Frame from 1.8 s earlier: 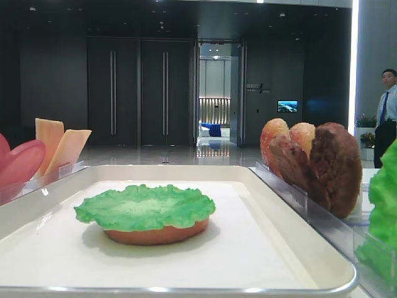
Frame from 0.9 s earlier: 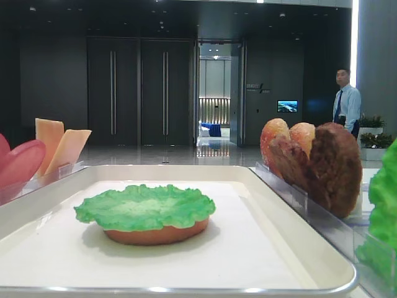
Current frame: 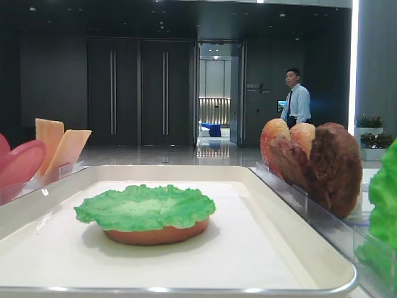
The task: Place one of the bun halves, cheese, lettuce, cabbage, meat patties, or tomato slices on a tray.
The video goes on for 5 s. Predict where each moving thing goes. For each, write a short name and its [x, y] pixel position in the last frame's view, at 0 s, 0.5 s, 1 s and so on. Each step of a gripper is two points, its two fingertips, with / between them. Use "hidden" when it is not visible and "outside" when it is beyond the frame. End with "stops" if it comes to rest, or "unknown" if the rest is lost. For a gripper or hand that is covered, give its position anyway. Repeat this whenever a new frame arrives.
red tomato slice: [18, 171] [18, 171] [18, 171] [18, 171] [18, 171] [18, 170] [17, 165] [25, 133] [56, 102] [99, 100] [143, 108]
robot's left gripper: outside outside outside outside/[9, 73] [16, 116]/[67, 111] [11, 163]/[62, 161] [14, 178]/[20, 179] [30, 132]/[35, 132] [41, 102]/[46, 101] [144, 81]/[148, 79] [159, 106]/[164, 103]

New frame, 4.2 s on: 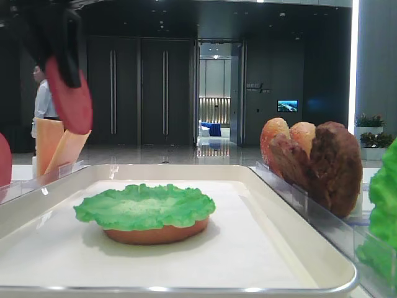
red tomato slice: [69, 95] [113, 103] [158, 110] [167, 135] [171, 150] [172, 162] [162, 173] [139, 201] stops
robot's left gripper: [76, 96]/[82, 95] [154, 84]/[159, 82] [162, 113]/[167, 110] [171, 150]/[176, 147] [176, 157]/[182, 154] [172, 160]/[189, 150] [153, 171]/[175, 159] [106, 147]/[143, 133] [101, 92]/[137, 80] [19, 89]/[86, 85] outside

